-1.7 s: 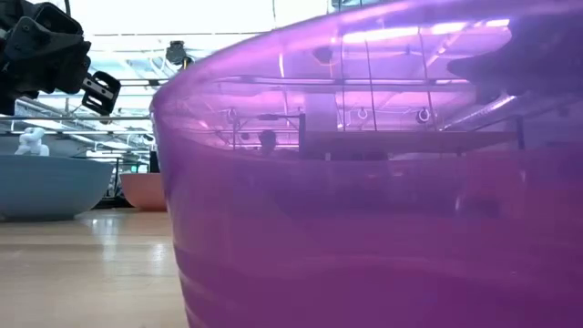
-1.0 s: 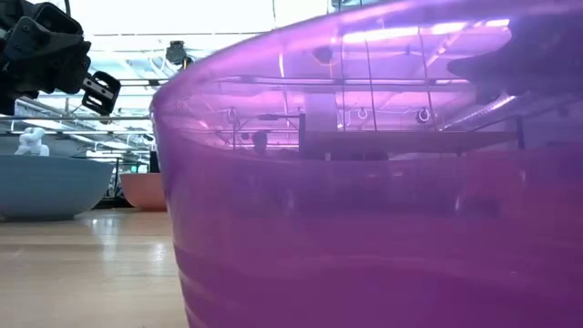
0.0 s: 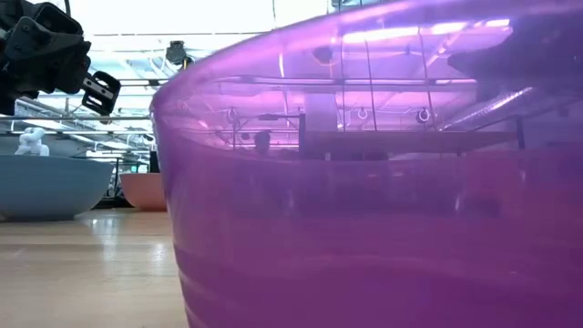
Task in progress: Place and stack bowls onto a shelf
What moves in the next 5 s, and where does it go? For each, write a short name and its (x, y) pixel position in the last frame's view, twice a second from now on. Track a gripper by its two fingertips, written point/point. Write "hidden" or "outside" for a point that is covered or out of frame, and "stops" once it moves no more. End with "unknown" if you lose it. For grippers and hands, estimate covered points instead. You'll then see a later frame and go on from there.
yellow bowl: (541, 200) (541, 200) (541, 200) (541, 200) (541, 200) (541, 200) (541, 200) (541, 200) (541, 200) (524, 172) (496, 125)
robot's left gripper: (83, 47)/(76, 43) (83, 45)/(76, 41) (91, 34)/(84, 30) stops
robot's right gripper: (449, 84)/(449, 84) (444, 85)/(444, 85) (461, 76)/(461, 76) (489, 82)/(489, 82) (496, 84)/(495, 87) (490, 90)/(489, 94) (508, 140)/(511, 153) (508, 183)/(513, 188) (515, 207)/(519, 210) (500, 222)/(500, 222) (487, 163)/(487, 163)

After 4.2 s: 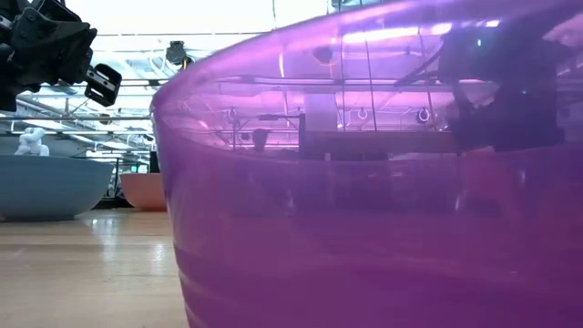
yellow bowl: (541, 200) (513, 153) (485, 107) (457, 60) (452, 86) (447, 111) (444, 127) stops
robot's left gripper: (90, 32)/(84, 27) (90, 32)/(84, 27) (90, 32)/(84, 27) (90, 32)/(84, 27) (90, 32)/(84, 27) (91, 32)/(84, 27) (90, 32)/(84, 27) (90, 32)/(84, 27) (91, 32)/(84, 28) (89, 25)/(83, 20) outside
robot's right gripper: (516, 224)/(519, 227) (500, 218)/(500, 218) (479, 113)/(479, 113) (446, 67)/(446, 67) (435, 97)/(435, 97) (434, 134)/(434, 134) (439, 137)/(439, 137) (440, 127)/(442, 127) (490, 87)/(490, 91) (520, 29)/(515, 39) (522, 27)/(517, 38)

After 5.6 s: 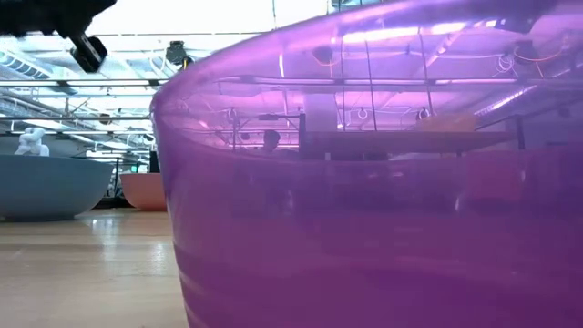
robot's left gripper: (115, 1)/(115, 0) outside (145, 15)/(145, 6) (166, 55)/(162, 37) (205, 94)/(192, 88) (208, 136)/(191, 136) (211, 145)/(195, 146) (221, 174)/(205, 177) (220, 208)/(213, 209) (252, 127)/(252, 126) (265, 27)/(265, 27)

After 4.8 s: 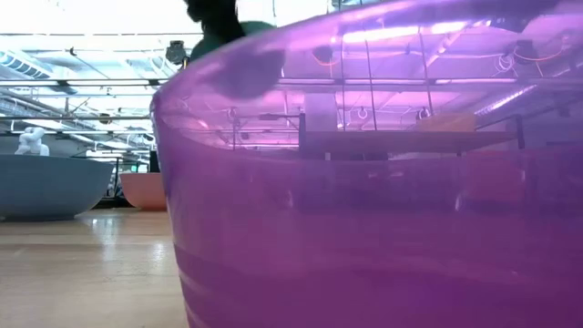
dark green bowl: (239, 59) (263, 18) (317, 34) (340, 80) (339, 109) (339, 112) stops
robot's left gripper: (254, 54)/(254, 54) (280, 10)/(280, 10) (336, 24)/(336, 24) (353, 80)/(353, 79) (348, 112)/(349, 112) (347, 113)/(348, 113) (350, 95)/(351, 94) (310, 67)/(311, 67) (242, 88)/(245, 87) (213, 130)/(219, 131) (228, 149)/(235, 149)
robot's right gripper: (514, 27)/(508, 37) (504, 32)/(498, 41) stops

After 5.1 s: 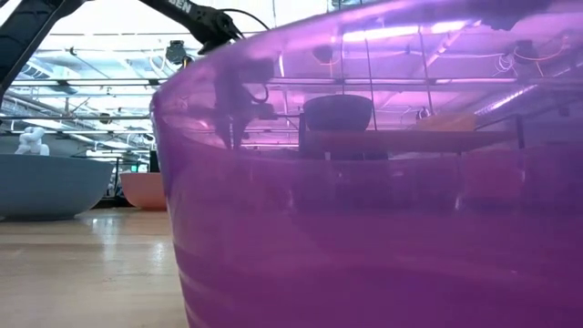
red bowl: hidden hidden hidden hidden hidden hidden hidden (241, 123) (242, 59) (282, 14) (323, 50)
robot's left gripper: (228, 152)/(235, 152) (225, 166)/(232, 166) (229, 172)/(236, 171) (226, 168)/(232, 168) (220, 177)/(226, 177) (222, 187)/(228, 187) (229, 182)/(229, 182) (210, 116)/(211, 116) (220, 58)/(221, 58) (263, 23)/(263, 23) (302, 62)/(302, 62)

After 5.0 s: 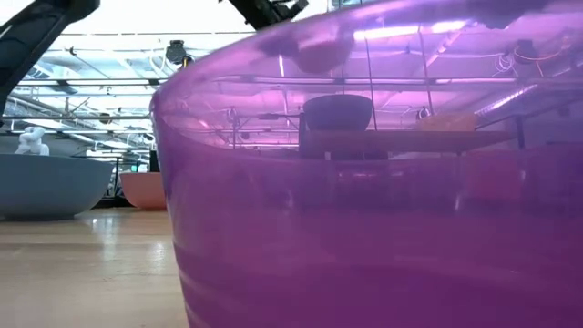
red bowl: (323, 50) (331, 68) (332, 82) (335, 104) (336, 106) (336, 107) (336, 107) (336, 108) (336, 108) (337, 105) (337, 102)
robot's left gripper: (302, 62)/(302, 62) (308, 83)/(309, 83) (305, 99)/(306, 99) (308, 99)/(312, 96) (311, 83)/(315, 79) (321, 68)/(322, 68) (329, 81)/(329, 81) (332, 89)/(332, 89) (326, 70)/(326, 70) (333, 89)/(333, 89) (328, 77)/(328, 77)

